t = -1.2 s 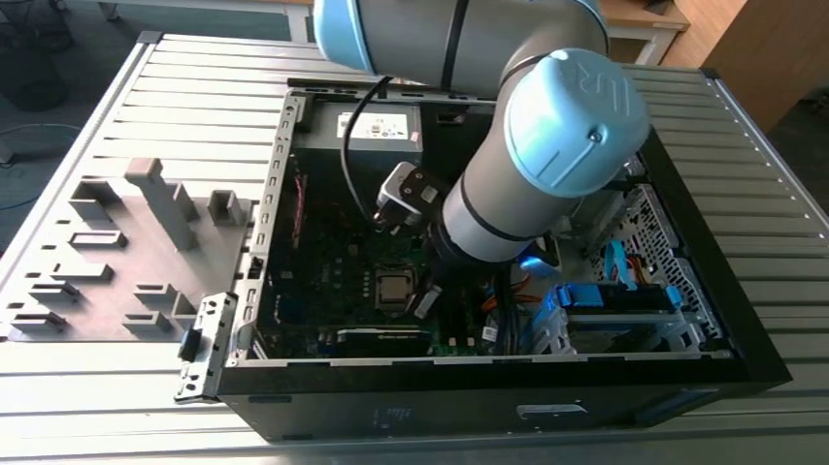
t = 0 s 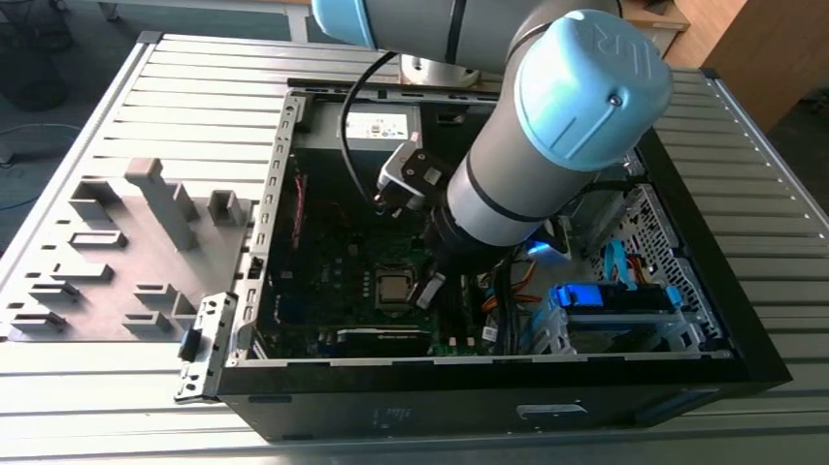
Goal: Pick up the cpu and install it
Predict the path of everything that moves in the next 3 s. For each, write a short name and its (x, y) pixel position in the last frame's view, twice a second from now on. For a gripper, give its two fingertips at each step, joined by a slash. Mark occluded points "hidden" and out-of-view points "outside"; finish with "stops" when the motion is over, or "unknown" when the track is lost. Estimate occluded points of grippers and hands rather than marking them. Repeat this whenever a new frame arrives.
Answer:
gripper: (428, 291)/(427, 291) (425, 291)/(425, 291) (418, 289)/(418, 289) (412, 286)/(412, 286) (405, 282)/(404, 283) (403, 275)/(403, 275) (403, 272)/(403, 272)

